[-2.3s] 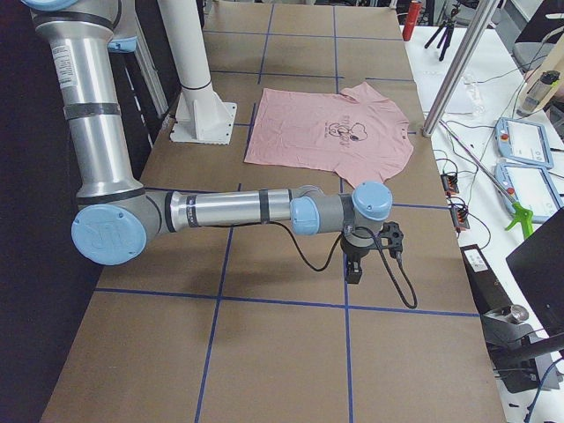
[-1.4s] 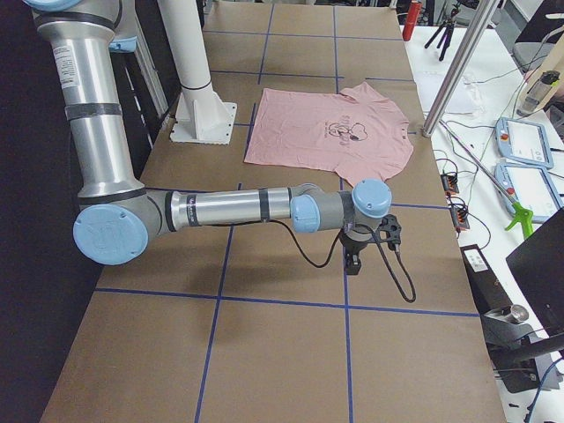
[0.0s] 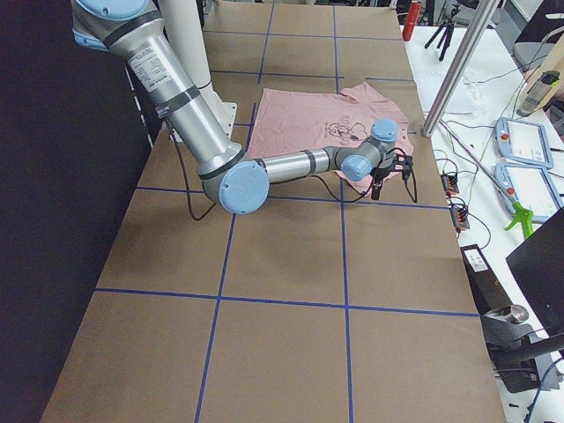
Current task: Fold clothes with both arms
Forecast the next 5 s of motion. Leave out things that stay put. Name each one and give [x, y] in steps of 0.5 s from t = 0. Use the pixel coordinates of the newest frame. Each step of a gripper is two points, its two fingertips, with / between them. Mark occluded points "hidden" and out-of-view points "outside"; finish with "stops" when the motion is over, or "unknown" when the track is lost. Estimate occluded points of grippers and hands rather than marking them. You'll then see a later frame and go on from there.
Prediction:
robot's left gripper: outside outside outside outside outside outside outside outside [342, 24]/[337, 27] [355, 55]/[351, 60] [362, 68]/[360, 72]
robot's right gripper: [379, 181]/[376, 199] [370, 187]/[366, 203] [364, 190]/[361, 201] [363, 191]/[363, 192] [365, 179]/[365, 179] [366, 154]/[366, 154] [365, 151]/[364, 152] [371, 139]/[367, 153] [366, 147]/[360, 167] [353, 151]/[347, 173] [346, 155]/[340, 177]

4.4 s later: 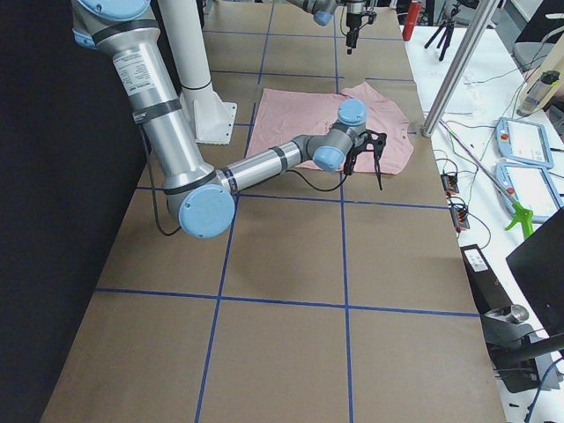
robot's left gripper: [352, 47]/[348, 53] [362, 64]/[359, 70] [365, 72]/[363, 77] [365, 77]/[363, 82] [364, 80]/[362, 84] [363, 83]/[362, 84] [365, 83]/[365, 83] [361, 90]/[361, 90] [363, 103]/[363, 103] [370, 106]/[370, 106] [373, 105]/[373, 106]
robot's right gripper: [358, 151]/[352, 172] [347, 155]/[340, 176] stops

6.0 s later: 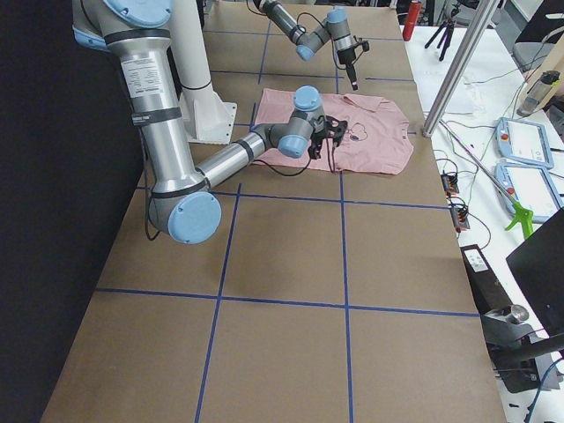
robot's left gripper: [351, 85]/[352, 88] [342, 79]/[343, 82] [342, 79]/[342, 82] [342, 79]/[342, 82] [342, 79]/[342, 82] [342, 79]/[343, 82] [314, 76]/[317, 77] [283, 80]/[286, 83] [273, 81]/[276, 86] [265, 85]/[268, 90] [263, 87]/[265, 91]
robot's right gripper: [322, 135]/[313, 155] [275, 134]/[263, 150] [250, 147]/[238, 158] [247, 155]/[237, 165] [246, 159]/[241, 163] [246, 160]/[246, 160] [248, 151]/[248, 151] stops

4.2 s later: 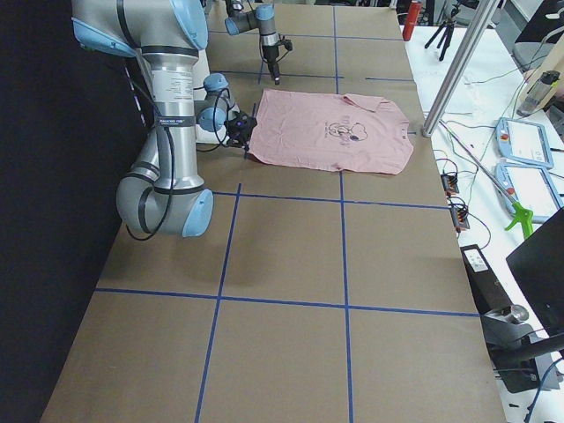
pink T-shirt: [330, 131] [330, 131] [330, 131] [330, 131] [325, 130] [321, 129] [320, 128] [329, 130] [340, 131] [350, 131] [353, 130]
robot's left gripper: [269, 82]/[272, 88] [264, 86]/[266, 91] [263, 88]/[265, 92] [264, 91]/[264, 91] [264, 90]/[264, 90] [257, 79]/[257, 79] [250, 71]/[250, 71] [286, 78]/[286, 78] [328, 78]/[328, 78] [352, 81]/[352, 81] [363, 83]/[363, 83]
robot's right gripper: [247, 150]/[247, 150] [247, 151]/[247, 151] [248, 151]/[248, 151] [248, 151]/[248, 151] [248, 151]/[248, 151] [244, 150]/[244, 150] [239, 145]/[239, 145] [280, 140]/[280, 140] [333, 150]/[333, 150] [364, 160]/[364, 160] [372, 161]/[372, 161]

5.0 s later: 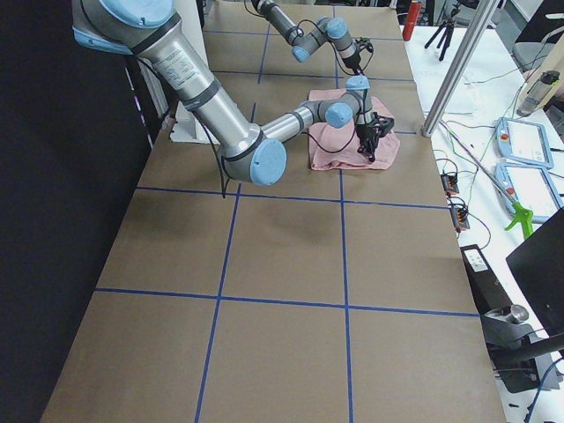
robot's left gripper: [363, 83]/[363, 83] [366, 83]/[366, 83] [364, 83]/[366, 87] [356, 86]/[359, 91] [354, 84]/[357, 88] [352, 83]/[354, 87] stops
robot's right gripper: [373, 161]/[373, 161] [378, 162]/[378, 162] [370, 160]/[367, 165] [371, 155]/[362, 169] [372, 143]/[364, 159] [354, 139]/[345, 155] [329, 139]/[318, 153] [326, 151]/[315, 162] [322, 157]/[313, 166] [318, 163]/[316, 165] [313, 158]/[313, 159]

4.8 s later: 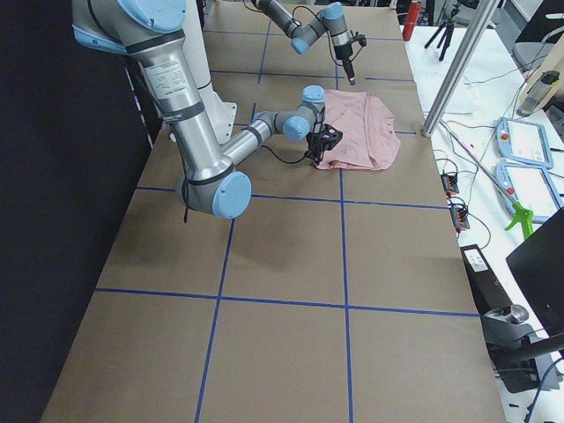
pink T-shirt: [354, 130] [331, 136] [308, 142] [285, 148] stops
robot's left gripper: [351, 81]/[353, 85] [351, 80]/[353, 84] [350, 78]/[352, 81] [334, 73]/[336, 75] [311, 77]/[313, 80] [300, 84]/[303, 88] [293, 91]/[296, 96] [289, 97]/[292, 102] [290, 99]/[292, 105] [290, 101]/[292, 106] [291, 104]/[291, 105]
robot's right gripper: [317, 162]/[317, 163] [293, 155]/[293, 155] [238, 142]/[237, 142] [234, 136]/[226, 144] [269, 134]/[254, 148] [285, 136]/[269, 151] [295, 140]/[280, 156] [301, 141]/[287, 157] [303, 141]/[289, 158] stops

